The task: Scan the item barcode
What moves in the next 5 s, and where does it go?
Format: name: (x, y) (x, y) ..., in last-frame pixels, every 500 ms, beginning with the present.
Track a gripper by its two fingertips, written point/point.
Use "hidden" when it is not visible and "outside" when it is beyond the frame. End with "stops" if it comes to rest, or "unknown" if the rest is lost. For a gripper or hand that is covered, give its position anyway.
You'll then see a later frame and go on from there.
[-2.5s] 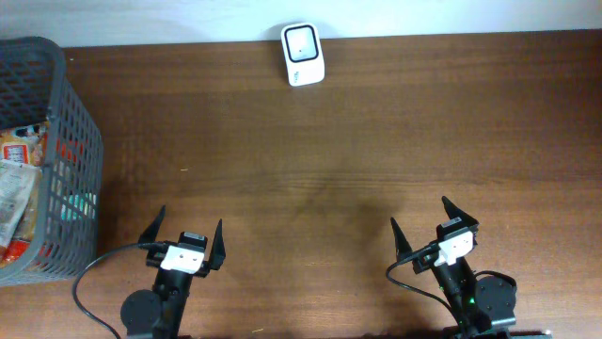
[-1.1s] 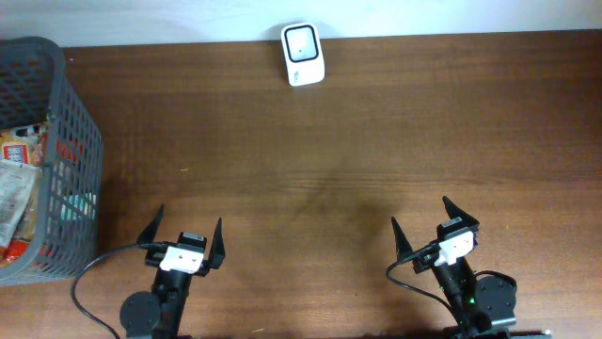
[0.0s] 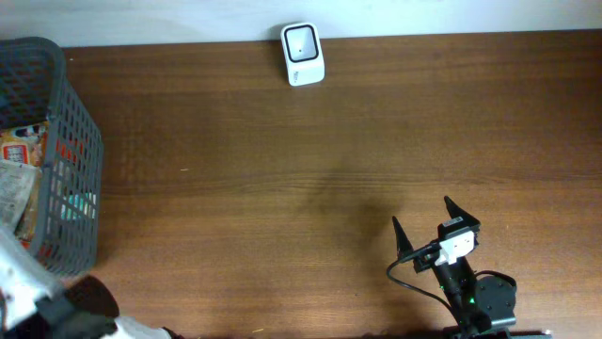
orange spaghetti packet: (30, 205) hidden hidden (214, 99) (283, 146) (340, 200) stops
white tube with gold cap: (11, 203) hidden hidden (20, 209) (20, 209) (20, 209) (20, 209) (20, 209) (105, 125) (239, 152) (264, 179)
left gripper: outside (28, 162)/(45, 158) (87, 128)/(97, 133) (185, 72)/(184, 92) (296, 76)/(280, 102) (303, 91)/(286, 119) (93, 164)/(101, 174) (12, 195)/(26, 195) (97, 117)/(99, 137) (237, 137)/(232, 162) (94, 66)/(105, 97)

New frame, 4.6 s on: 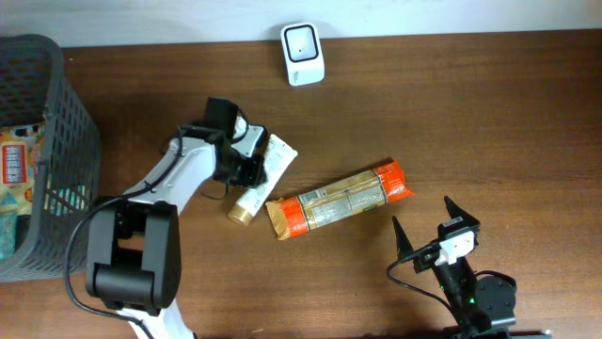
grey plastic basket: (40, 158) (40, 158) (40, 158) (40, 158) (40, 158) (40, 158) (40, 158) (39, 154) (36, 147) stops
small teal tissue pack: (68, 200) (68, 200) (69, 200) (59, 176) (66, 94) (328, 142) (329, 149) stops
left gripper: (265, 162)/(261, 183) (52, 42)/(66, 75) (18, 155)/(37, 161) (24, 151)/(45, 168) outside (340, 132)/(329, 130) outside outside outside (45, 88)/(66, 120) (13, 127)/(30, 132)

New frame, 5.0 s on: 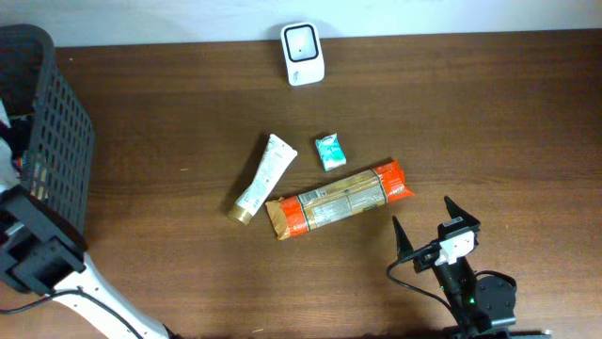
yellow snack bag: (11, 158) hidden (86, 92) (227, 171) stops
small teal tissue pack: hidden hidden (9, 160) (9, 160) hidden hidden hidden hidden hidden (298, 179) (298, 179)
left gripper: (13, 127)/(30, 132) (20, 122)/(33, 131) (92, 100)/(94, 128) (226, 143)/(222, 163) (141, 146)/(144, 161) (55, 149)/(66, 159) (19, 140)/(33, 152) (58, 112)/(69, 135) (97, 84)/(105, 119) (120, 68)/(126, 109) outside

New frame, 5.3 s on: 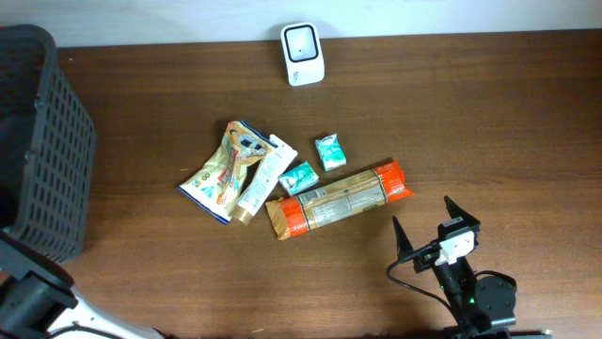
pale green soft pouch: hidden (51, 177) (54, 181) (12, 131) (231, 150) (289, 171) (291, 183) (291, 183) (290, 184) (290, 191) (306, 140)
left gripper: outside outside (21, 162)/(38, 158) outside (307, 143)/(294, 153) (220, 99)/(216, 124) (140, 59)/(144, 96) stops
right gripper: (393, 216)/(445, 196) (393, 216)/(445, 196) (393, 216)/(445, 196) (393, 216)/(445, 196) (393, 216)/(445, 196) (394, 215)/(446, 195) (394, 215)/(432, 190) (382, 200)/(366, 166) (311, 153)/(302, 142) (293, 184)/(287, 178) (318, 130)/(313, 122)

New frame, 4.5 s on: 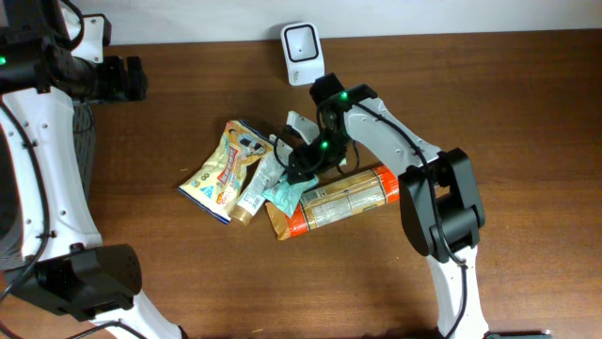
pale green soft pouch: (290, 191) (306, 140) (365, 172) (343, 112) (321, 52) (316, 13) (308, 18) (440, 73) (451, 142) (481, 166) hidden
right gripper: (293, 184)/(287, 178) (318, 130)/(313, 122) (383, 164)/(375, 161) (354, 107)/(352, 105) (326, 51)/(329, 49) (315, 10)/(323, 8) (308, 15)/(315, 14) (463, 79)/(464, 66) (472, 142)/(466, 135) (509, 167)/(490, 153) (398, 135)/(383, 127)

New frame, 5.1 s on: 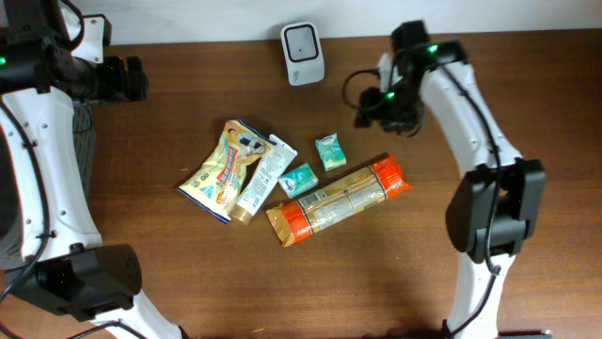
small teal tissue pack: (330, 153) (330, 153) (342, 98) (331, 99) hidden hidden (400, 80) (462, 146) (453, 160) (452, 161) hidden
small teal tissue pack: (298, 181) (298, 181) (298, 181) (298, 181) (298, 181) (298, 181) (298, 181) (298, 181) (298, 181) (298, 181) (306, 170)
right gripper: (369, 128)/(356, 122) (340, 161)/(341, 140) (352, 115)/(349, 106) (341, 116)/(338, 108) (312, 61)/(320, 60) (311, 41)/(324, 40) (404, 97)/(402, 75) (467, 156)/(461, 141) (456, 133)/(437, 122) (275, 192)/(264, 168) (294, 177)/(287, 159)

